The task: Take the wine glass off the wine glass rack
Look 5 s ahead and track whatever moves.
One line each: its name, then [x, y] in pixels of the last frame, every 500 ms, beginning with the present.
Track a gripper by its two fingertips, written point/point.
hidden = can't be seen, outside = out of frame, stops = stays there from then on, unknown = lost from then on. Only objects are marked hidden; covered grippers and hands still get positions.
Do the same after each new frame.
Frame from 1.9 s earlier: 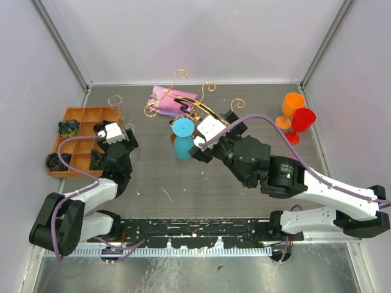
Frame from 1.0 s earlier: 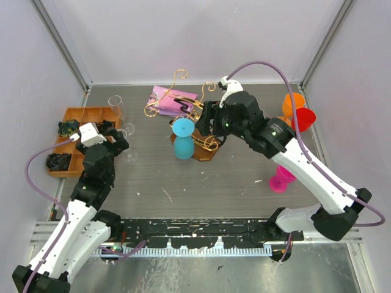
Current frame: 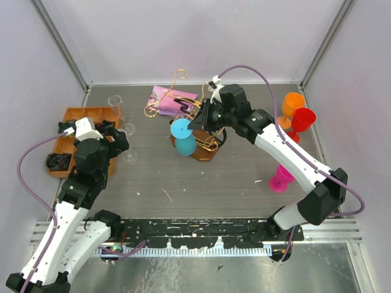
blue wine glass: [184, 138] [191, 137] [191, 131] [189, 134] [187, 131] [198, 125] [199, 128] [175, 134] [173, 135] [168, 135] [165, 139]
robot's left gripper: [103, 141]/[123, 133] [103, 142]/[123, 133] [104, 142]/[124, 134] [104, 142]/[125, 134] [105, 141]/[125, 132] [116, 133]/[136, 126] [124, 126]/[143, 119] [134, 110]/[153, 103] [149, 117]/[167, 110] [157, 130]/[174, 122] [157, 136]/[175, 129]
robot's right gripper: [190, 126]/[191, 127] [191, 123]/[192, 123] [192, 117]/[192, 118] [191, 123]/[191, 123] [188, 118]/[188, 118] [200, 115]/[201, 115] [203, 118]/[203, 118] [174, 145]/[174, 145] [170, 157]/[170, 157] [163, 158]/[163, 157] [163, 164]/[163, 163]

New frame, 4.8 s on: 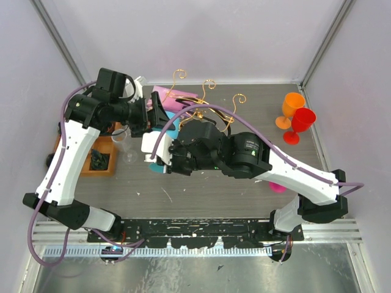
blue wine glass: [165, 138] [164, 142] [164, 142] [148, 152] [143, 145] [145, 146] [145, 148] [144, 151] [144, 156] [143, 157] [142, 160]
robot's left gripper: [156, 135]/[174, 128] [160, 138]/[176, 132] [158, 138]/[173, 133] [138, 146]/[156, 145] [131, 135]/[150, 138] [138, 140]/[157, 142] [135, 143]/[153, 143] [134, 147]/[152, 145] [132, 149]/[154, 147] [128, 148]/[150, 144] [128, 153]/[151, 151]
robot's right gripper: [162, 162]/[162, 162] [165, 166]/[165, 166] [165, 173]/[169, 149] [187, 151]/[201, 123] [180, 153]/[195, 125] [186, 148]/[204, 120] [187, 145]/[207, 119] [179, 148]/[197, 122] [180, 146]/[198, 120] [178, 144]/[197, 119] [185, 139]/[206, 117]

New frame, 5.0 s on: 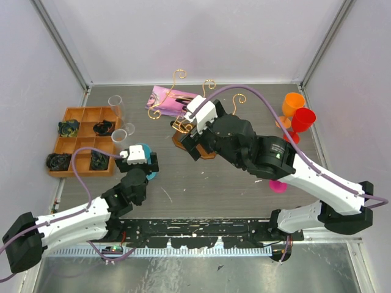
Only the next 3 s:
robot's left gripper: [129, 153]/[151, 151] [132, 156]/[154, 153] [127, 155]/[150, 152] [126, 153]/[149, 150] [121, 145]/[145, 141] [111, 125]/[139, 122] [104, 114]/[130, 108]
robot's right gripper: [185, 138]/[207, 117] [189, 138]/[210, 117] [188, 138]/[209, 117] [188, 139]/[209, 117] [192, 134]/[213, 115] [211, 103]/[234, 99] [221, 100]/[244, 99]

